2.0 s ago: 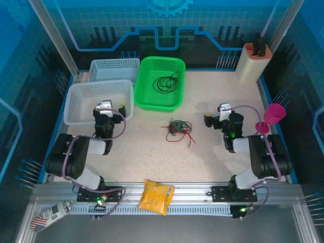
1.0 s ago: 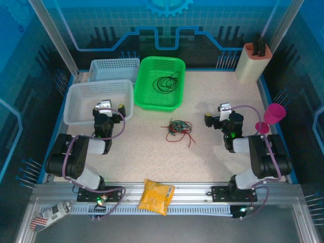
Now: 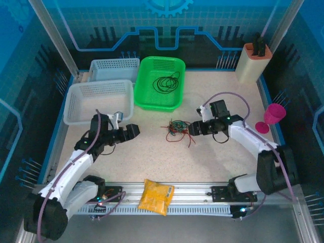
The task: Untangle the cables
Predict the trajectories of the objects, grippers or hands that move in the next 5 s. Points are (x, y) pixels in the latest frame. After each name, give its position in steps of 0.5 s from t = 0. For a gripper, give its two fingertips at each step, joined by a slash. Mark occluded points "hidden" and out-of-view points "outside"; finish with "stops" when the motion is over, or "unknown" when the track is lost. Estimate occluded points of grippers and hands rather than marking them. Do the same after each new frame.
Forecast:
tangled red, black and green cable bundle: (179, 131) (179, 131) (179, 131) (180, 130) (179, 128) (177, 125) (174, 124) (173, 123) (173, 123) (173, 123) (171, 121)
thin green cable: (178, 127) (178, 127) (178, 127) (179, 125) (177, 123) (174, 120) (172, 119) (172, 120) (173, 120) (173, 119) (172, 117)
robot's left gripper: (131, 133)/(140, 130) (136, 135)/(143, 131) (139, 136)/(146, 132) (144, 133)/(152, 130) (156, 127)/(162, 124) (162, 127)/(167, 124) (166, 124)/(169, 122) (167, 123)/(168, 122) stops
robot's right gripper: (189, 130)/(198, 129) (183, 126)/(188, 126) (181, 127)/(184, 127) (183, 124)/(184, 124) (184, 120)/(184, 120) (182, 119)/(182, 119) (178, 119)/(178, 119) (177, 120)/(182, 119) (183, 126)/(186, 125) (178, 126)/(180, 125) (179, 122)/(182, 122)

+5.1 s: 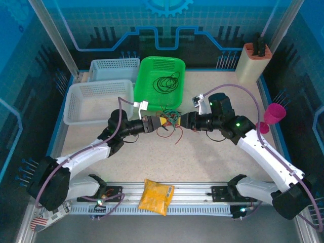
tangled red, black and green cable bundle: (171, 121) (168, 118) (167, 117) (166, 117) (166, 117) (166, 117) (166, 117) (167, 117) (167, 118) (167, 123) (163, 129)
robot's left gripper: (165, 120)/(166, 120) (161, 118)/(162, 119) (160, 118)/(161, 118) (160, 118)/(161, 118) (160, 118)/(161, 118) (160, 117)/(160, 117) (162, 116)/(163, 116) (162, 116)/(163, 115) (159, 114)/(160, 114) (160, 120)/(161, 120) (158, 127)/(160, 128)
robot's right gripper: (178, 121)/(182, 122) (176, 119)/(180, 120) (172, 119)/(175, 122) (171, 119)/(174, 122) (172, 120)/(174, 122) (173, 121)/(174, 121) (177, 124)/(177, 124) (176, 123)/(177, 123) (188, 110)/(194, 110) (182, 120)/(187, 120) (193, 127)/(199, 128)

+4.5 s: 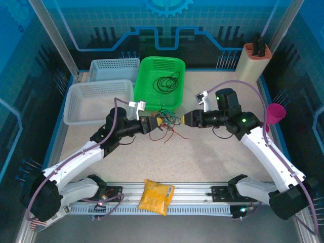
tangled red, black and green cable bundle: (167, 123) (163, 129) (160, 135) (157, 134) (164, 129) (163, 129) (162, 130) (166, 129) (166, 128) stops
thin green cable: (168, 116) hidden hidden hidden (167, 123) (165, 124) (163, 124) (164, 123) (165, 122) stops
robot's left gripper: (160, 120)/(161, 120) (158, 127)/(161, 128) (161, 132)/(167, 135) (149, 122)/(168, 126) (138, 135)/(153, 133) (136, 132)/(149, 130) (140, 130)/(149, 130) (145, 126)/(155, 129) (154, 127)/(161, 129) (160, 128)/(160, 128) (158, 129)/(159, 129)
robot's right gripper: (182, 120)/(186, 120) (193, 127)/(199, 128) (204, 128)/(211, 131) (197, 130)/(204, 132) (170, 126)/(182, 128) (163, 124)/(171, 126) (167, 127)/(168, 127) (170, 123)/(170, 123) (171, 126)/(171, 126) (170, 122)/(170, 122) (180, 116)/(184, 112)

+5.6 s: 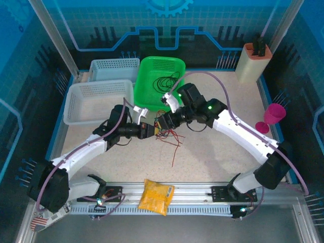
tangled red, black and green cable bundle: (166, 128) (167, 131) (167, 131) (168, 131) (168, 132) (168, 134) (169, 135) (168, 136) (167, 136) (168, 135) (169, 132)
thin green cable: (165, 122) (164, 126) (164, 126) (165, 127) (166, 128) (166, 129) (166, 131) (165, 131) (164, 130) (168, 126) (178, 118)
robot's left gripper: (158, 130)/(158, 131) (160, 132)/(160, 132) (160, 133)/(160, 133) (161, 131)/(161, 131) (161, 131)/(162, 131) (161, 135)/(161, 135) (161, 135)/(161, 135) stops
robot's right gripper: (158, 124)/(162, 122) (159, 122)/(163, 120) (160, 123)/(163, 121) (161, 122)/(162, 122) (167, 118)/(168, 118) (176, 108)/(176, 108) (163, 128)/(166, 126) (165, 125)/(168, 124) (163, 126)/(165, 125) (167, 122)/(167, 122) (182, 113)/(182, 113)

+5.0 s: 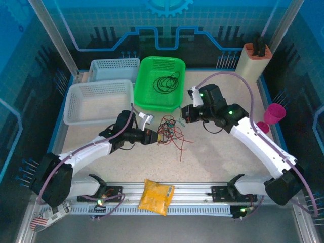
tangled red, black and green cable bundle: (169, 132) (167, 136) (165, 138) stops
thin green cable: (178, 118) (186, 115) (189, 130) (191, 123) (191, 123) (191, 121) (188, 106) (179, 104) (171, 108) (170, 109) (168, 109)
robot's left gripper: (161, 137)/(161, 137) (159, 139)/(160, 139) (155, 137)/(162, 138) (146, 122)/(157, 126) (146, 128)/(156, 131) (146, 128)/(155, 132) (147, 122)/(157, 126) (159, 111)/(165, 113) (165, 109)/(169, 110) (169, 109)/(169, 109) (164, 113)/(164, 113)
robot's right gripper: (182, 113)/(182, 113) (190, 112)/(190, 112) (190, 115)/(190, 115) (192, 120)/(200, 121) (190, 125)/(196, 126) (190, 124)/(192, 124) (189, 110)/(189, 110) (177, 108)/(177, 108) (173, 110)/(174, 110) (173, 109)/(173, 109) (177, 104)/(177, 104)

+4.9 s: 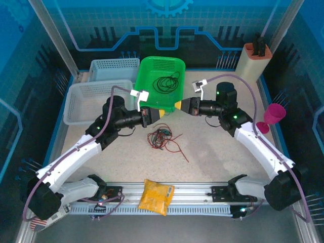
thin green cable: (169, 109) (168, 108) (168, 108) (167, 107) (168, 107) (172, 108) (174, 113) stops
robot's left gripper: (164, 112)/(164, 112) (164, 112)/(165, 112) (167, 113)/(167, 113) (166, 114)/(166, 114) (165, 115)/(165, 115) (165, 118)/(165, 118) (164, 124)/(165, 125) (165, 125)/(165, 126) (165, 126)/(165, 127) (165, 126)/(165, 126) (166, 118)/(167, 118)
robot's right gripper: (176, 105)/(176, 105) (176, 104)/(176, 104) (167, 100)/(168, 100) (167, 95)/(167, 95) (166, 96)/(171, 96) (196, 102)/(202, 98) (189, 121)/(193, 111) (191, 114)/(195, 106) (189, 113)/(190, 111) (188, 113)/(189, 112) (178, 118)/(178, 117)

